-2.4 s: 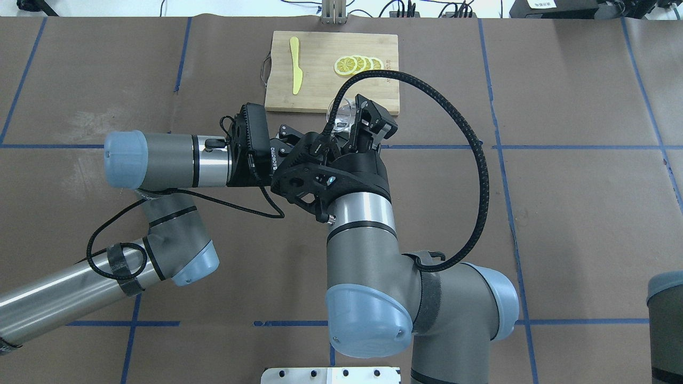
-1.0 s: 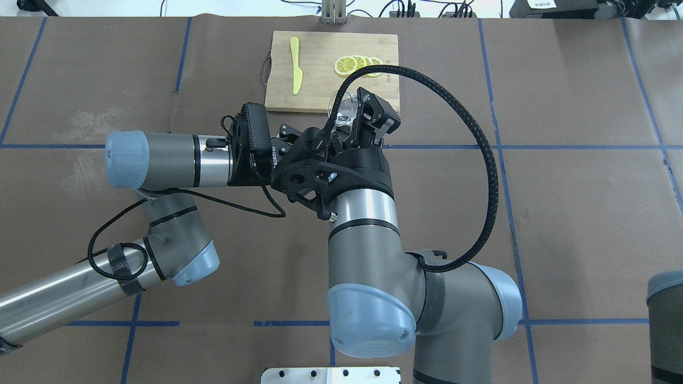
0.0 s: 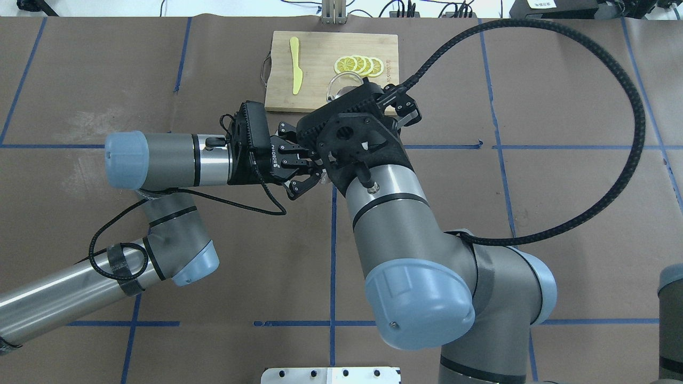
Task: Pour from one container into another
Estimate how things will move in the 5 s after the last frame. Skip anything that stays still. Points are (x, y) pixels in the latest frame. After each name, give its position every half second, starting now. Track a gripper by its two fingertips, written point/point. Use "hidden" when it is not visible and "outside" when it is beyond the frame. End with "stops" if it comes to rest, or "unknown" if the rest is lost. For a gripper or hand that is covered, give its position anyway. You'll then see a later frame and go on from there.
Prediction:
clear glass cup: (348, 94) (386, 93) (434, 110) (469, 134) (500, 155) (519, 173) (525, 190) (526, 199) (526, 202) (525, 205) (525, 208)
robot's right gripper: (336, 95)/(366, 79) (372, 93)/(403, 82) (420, 109)/(450, 102) (455, 133)/(482, 129) (488, 153)/(512, 150) (506, 167)/(528, 165) (515, 181)/(536, 180) (516, 190)/(537, 189) (514, 194)/(535, 194) (512, 199)/(533, 198) (511, 201)/(532, 201)

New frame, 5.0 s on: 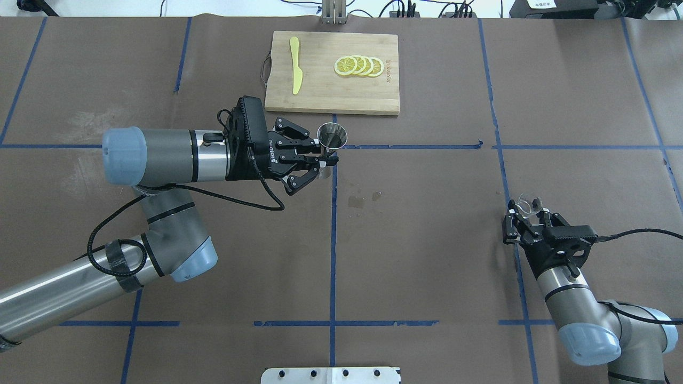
steel jigger: (331, 147) (331, 147) (331, 146) (330, 144) (329, 142) (328, 141) (326, 136) (314, 129) (282, 122) (218, 117) (145, 107)
robot's left gripper: (336, 150)/(339, 160) (336, 150)/(339, 160) (336, 149)/(339, 159) (335, 146)/(338, 156) (335, 145)/(337, 155) (334, 144)/(337, 154) (333, 139)/(335, 149) (326, 131)/(329, 141) (292, 125)/(295, 135) (230, 117)/(234, 127) (159, 104)/(166, 112)
robot's right gripper: (511, 201)/(532, 201) (511, 202)/(533, 202) (504, 205)/(541, 204) (501, 195)/(542, 194) (502, 171)/(546, 166) (547, 125)/(590, 118) (652, 103)/outside outside outside outside outside

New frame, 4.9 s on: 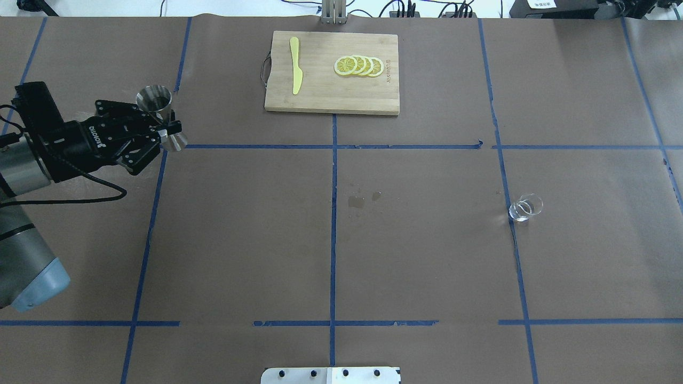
steel jigger: (162, 116) (100, 81) (86, 89) (81, 101) (79, 111) (72, 115) (94, 140) (107, 163) (100, 164) (102, 171) (105, 176)
robot's left gripper: (177, 114)/(182, 122) (115, 76)/(123, 81) (87, 79)/(97, 82) (92, 102)/(103, 104) (87, 109)/(98, 110) (78, 112)/(89, 112) (100, 137)/(111, 138) (112, 159)/(122, 160) (103, 157)/(113, 157) (107, 168)/(117, 168) (117, 181)/(127, 182)

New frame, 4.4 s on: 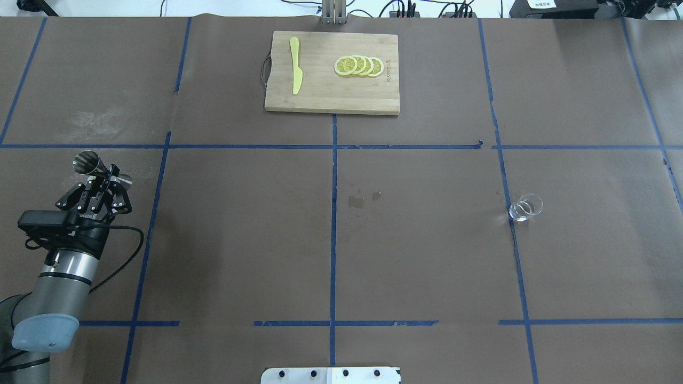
steel jigger: (101, 171) (104, 176) (107, 181) (107, 185) (106, 189) (113, 197) (122, 206) (124, 209) stops
robot's left gripper: (106, 166)/(116, 166) (117, 181)/(126, 181) (114, 179)/(124, 178) (108, 180)/(117, 180) (109, 184)/(119, 184) (121, 195)/(130, 196) (126, 202)/(136, 202) (128, 204)/(137, 204) (129, 205)/(138, 205) stops

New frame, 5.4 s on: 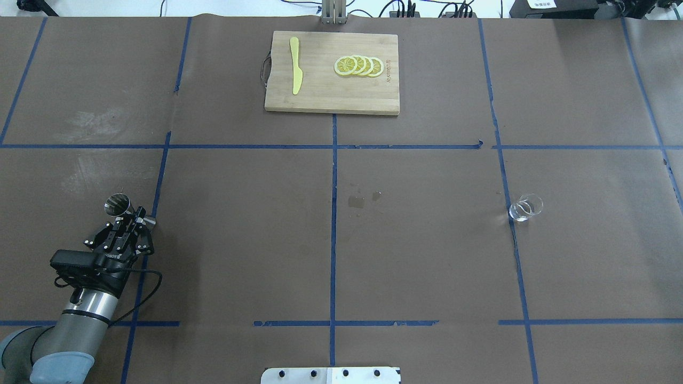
robot's left gripper: (134, 208)/(143, 208) (130, 208)/(146, 209) (124, 208)/(151, 211) (114, 207)/(154, 209) (93, 193)/(135, 195) (82, 179)/(126, 184) (101, 158)/(144, 172) (92, 111)/(131, 138) (9, 42)/(48, 79) outside outside

